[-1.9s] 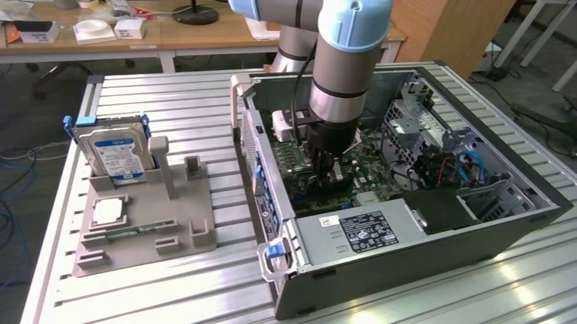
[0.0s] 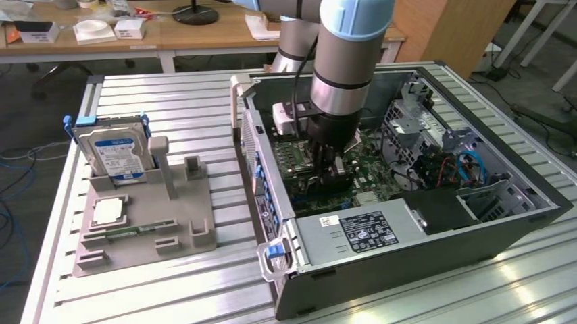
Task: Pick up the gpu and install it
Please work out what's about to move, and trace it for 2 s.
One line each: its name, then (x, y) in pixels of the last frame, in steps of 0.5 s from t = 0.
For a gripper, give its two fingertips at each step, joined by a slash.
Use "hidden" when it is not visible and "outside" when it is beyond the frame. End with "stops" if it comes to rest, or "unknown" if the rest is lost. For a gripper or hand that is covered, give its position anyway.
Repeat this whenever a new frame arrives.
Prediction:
gripper: (317, 179)/(321, 189) (319, 173)/(323, 183) (320, 170)/(324, 180) (322, 175)/(322, 175) (322, 175)/(322, 175)

